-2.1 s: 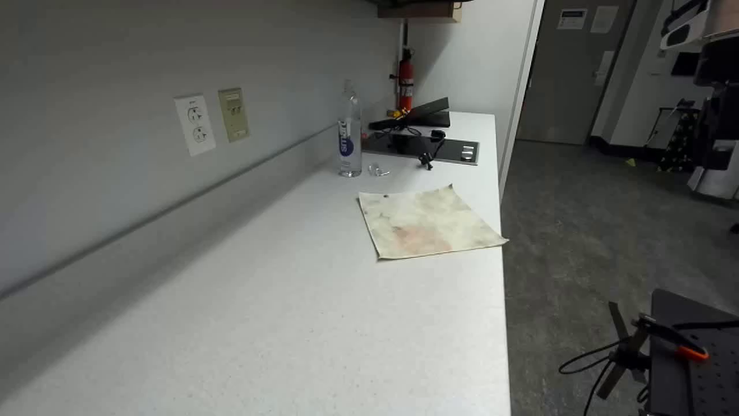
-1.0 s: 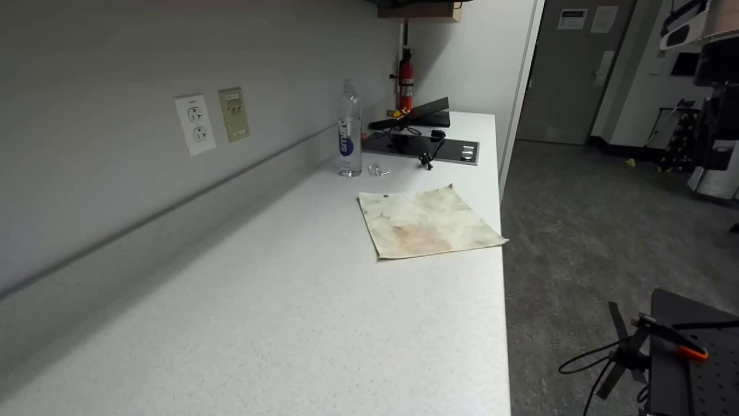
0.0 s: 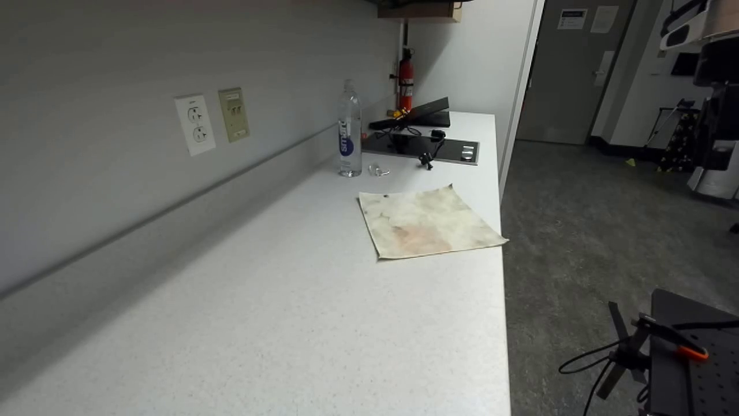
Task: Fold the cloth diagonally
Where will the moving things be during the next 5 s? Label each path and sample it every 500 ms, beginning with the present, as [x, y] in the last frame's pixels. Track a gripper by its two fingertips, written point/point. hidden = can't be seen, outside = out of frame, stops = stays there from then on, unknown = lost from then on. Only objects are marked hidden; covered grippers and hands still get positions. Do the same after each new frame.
gripper: [702, 165]/[714, 169] [702, 165]/[714, 169] [702, 165]/[714, 170] [703, 164]/[712, 169] [703, 164]/[712, 169] [658, 128]/[666, 131] [645, 126]/[650, 129] [620, 119]/[620, 122] [558, 115]/[547, 119] [554, 117]/[543, 122] [524, 126]/[511, 137]

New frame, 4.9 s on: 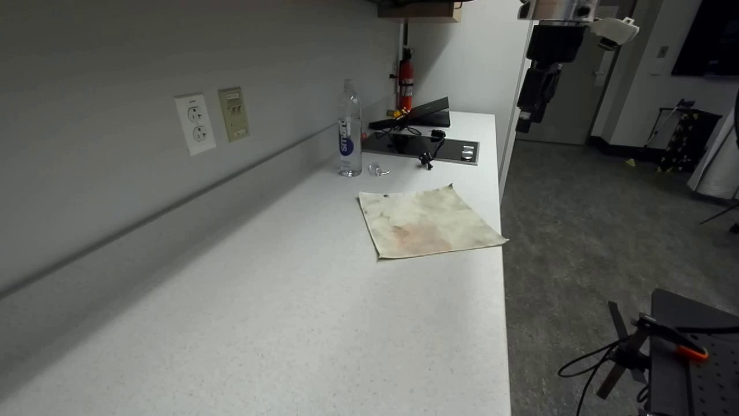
gripper: [535, 122]/[522, 132] [508, 138]/[493, 149] [507, 136]/[492, 147] [495, 140]/[484, 150] [485, 152]/[475, 162] [477, 159]/[466, 169] [468, 172]/[454, 184] [467, 174]/[453, 186] [468, 189]/[454, 201] [459, 186]/[445, 198] [455, 189]/[441, 199]

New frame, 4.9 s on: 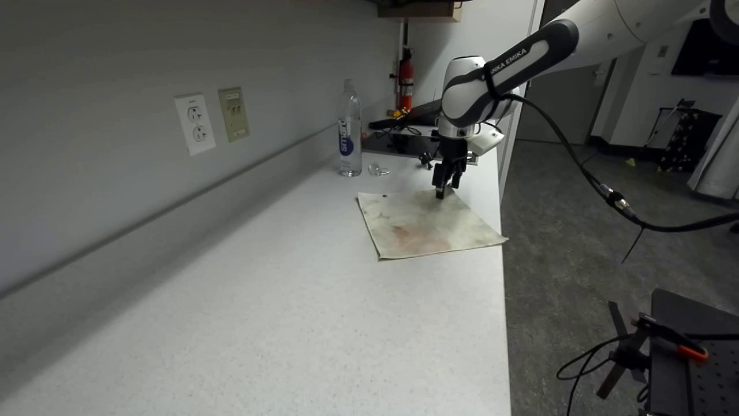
gripper: [455, 188]/[441, 199] [456, 184]/[443, 195] [452, 186]/[440, 196] [450, 189]/[441, 196] [445, 190]/[444, 190] [444, 170]/[444, 170] [435, 175]/[435, 176] [421, 195]/[421, 195] [414, 203]/[414, 204] [408, 216]/[408, 216] [403, 221]/[403, 221]

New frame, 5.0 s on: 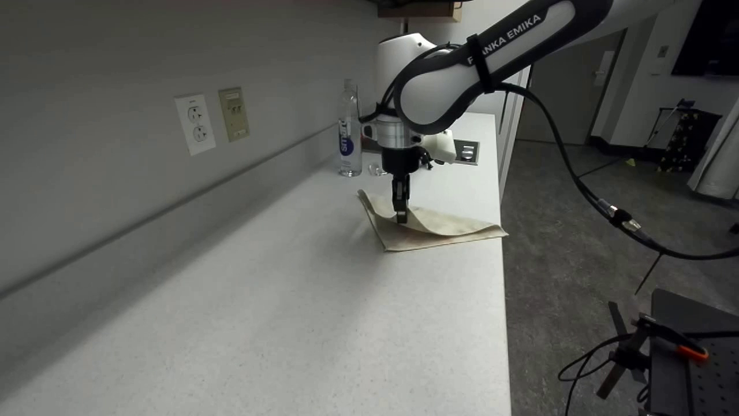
stained beige cloth: [419, 225] [418, 226] [418, 226] [418, 226] [418, 226] [418, 226] [418, 226] [418, 226] [419, 226] [424, 225] [436, 224]
gripper: [403, 221]/[403, 221] [397, 222]/[397, 222] [396, 225]/[396, 228] [403, 216]/[401, 231] [438, 208]/[438, 229] [473, 209]/[474, 230] [486, 215]/[486, 235] [494, 222]/[493, 239] [495, 230]/[494, 236] [504, 228]/[504, 229] [529, 221]/[529, 222]

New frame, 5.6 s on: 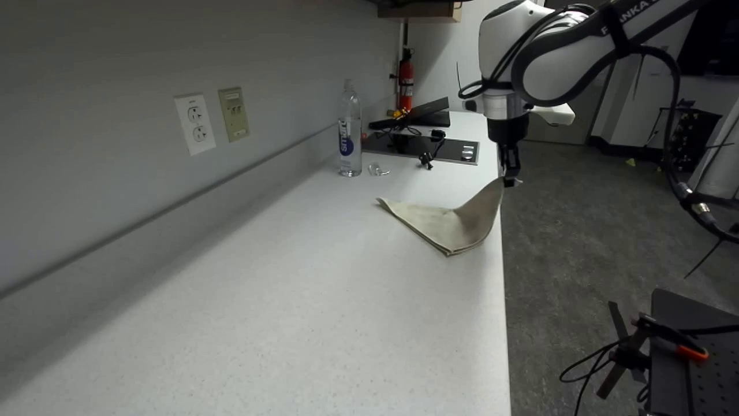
stained beige cloth: [451, 222] [444, 222] [436, 222] [432, 222] [428, 222] stops
gripper: [509, 184]/[509, 185] [475, 179]/[475, 180] [449, 180]/[449, 180] [434, 183]/[434, 184] [421, 185]/[421, 186] [414, 181]/[414, 187] [418, 171]/[416, 187] [450, 157]/[449, 175] [476, 150]/[478, 165] [476, 141]/[482, 154] [476, 143]/[482, 156]

